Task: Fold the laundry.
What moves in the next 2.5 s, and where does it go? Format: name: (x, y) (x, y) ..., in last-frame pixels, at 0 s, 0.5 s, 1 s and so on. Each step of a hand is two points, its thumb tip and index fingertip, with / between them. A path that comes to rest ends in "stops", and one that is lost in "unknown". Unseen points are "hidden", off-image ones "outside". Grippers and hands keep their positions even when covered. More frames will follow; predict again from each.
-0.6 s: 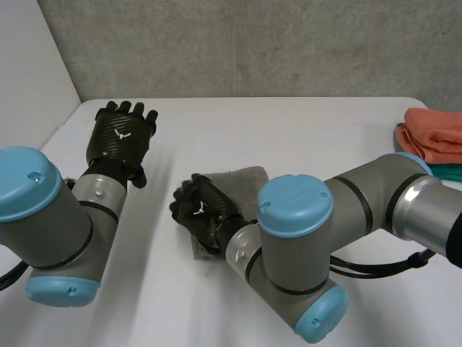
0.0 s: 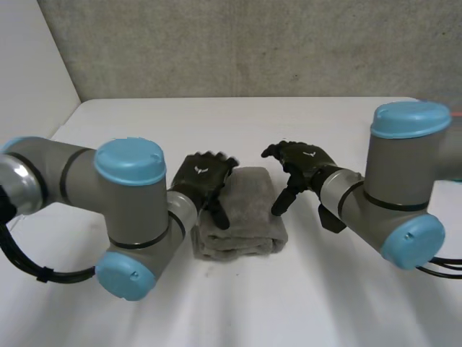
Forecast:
gray folded towel: (237, 213) (231, 214) (231, 214) (231, 213) (245, 197) (330, 166)
left robot hand: (224, 226)/(236, 163) (196, 241)/(205, 181) (212, 176)/(253, 99) (210, 183)/(250, 108) (209, 184)/(250, 109) (206, 184)/(245, 110)
right robot hand: (276, 212)/(263, 155) (266, 236)/(250, 184) (258, 250)/(236, 184) (248, 252)/(224, 202) (254, 219)/(238, 182) (339, 174)/(326, 141)

